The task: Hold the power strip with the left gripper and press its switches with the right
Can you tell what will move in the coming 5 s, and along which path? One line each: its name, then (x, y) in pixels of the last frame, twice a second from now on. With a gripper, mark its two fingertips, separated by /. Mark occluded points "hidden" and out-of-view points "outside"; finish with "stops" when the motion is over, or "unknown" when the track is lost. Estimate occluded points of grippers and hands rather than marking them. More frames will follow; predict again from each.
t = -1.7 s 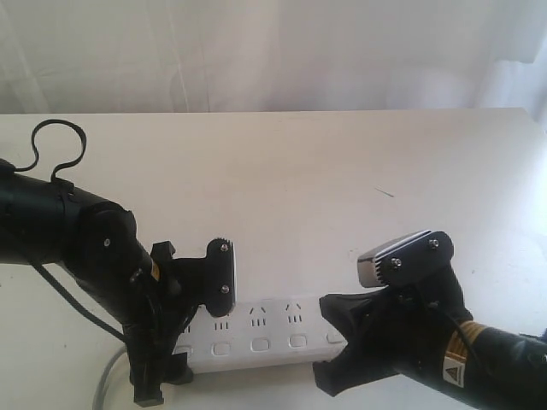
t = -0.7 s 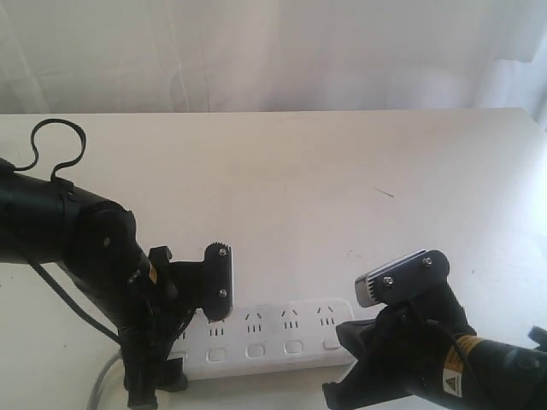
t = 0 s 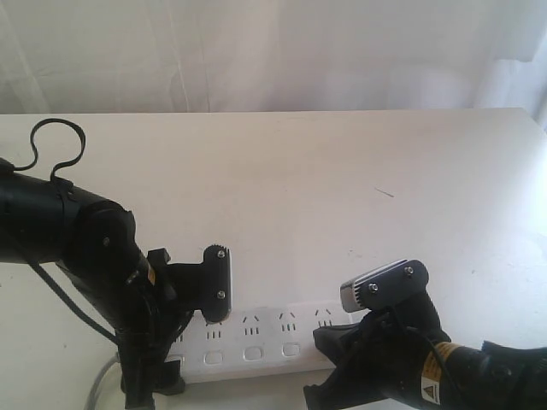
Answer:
robot's right gripper: (320, 337)/(320, 337) (347, 339)/(347, 339) (334, 343)/(334, 343) (322, 336)/(322, 336) (317, 336)/(317, 336) (341, 326)/(341, 326) (336, 339)/(336, 339) (323, 343)/(323, 343) (321, 341)/(321, 341) (328, 343)/(328, 343) (329, 342)/(329, 342)

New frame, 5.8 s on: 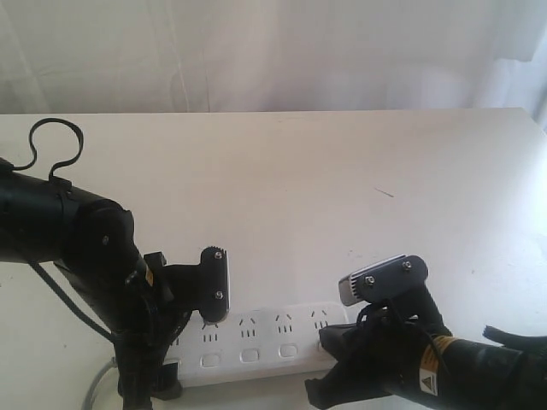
robot's left gripper: (206, 265)/(213, 332) (206, 266)/(213, 333) (208, 267)/(219, 333) (211, 245)/(224, 326) (193, 108)/(227, 200) (69, 77)/(71, 82) outside outside outside outside outside
robot's right gripper: (331, 345)/(332, 345) (297, 252)/(297, 252) (474, 95)/(474, 95) (494, 109)/(494, 109) (528, 113)/(528, 113) (537, 111)/(537, 110) (523, 123)/(524, 123) (522, 124)/(522, 124) (521, 125)/(521, 125) (518, 128)/(518, 128) (517, 129)/(517, 129)

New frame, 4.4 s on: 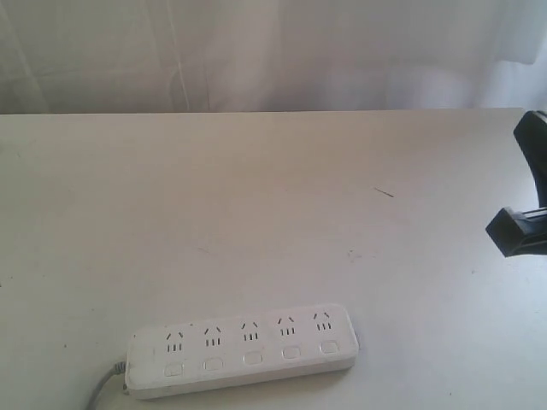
robot's right gripper: (519, 127)/(519, 127) (517, 129)/(517, 129) (517, 129)/(517, 129) (517, 129)/(517, 129) (517, 129)/(517, 129) (529, 190)/(529, 190) outside outside outside outside outside

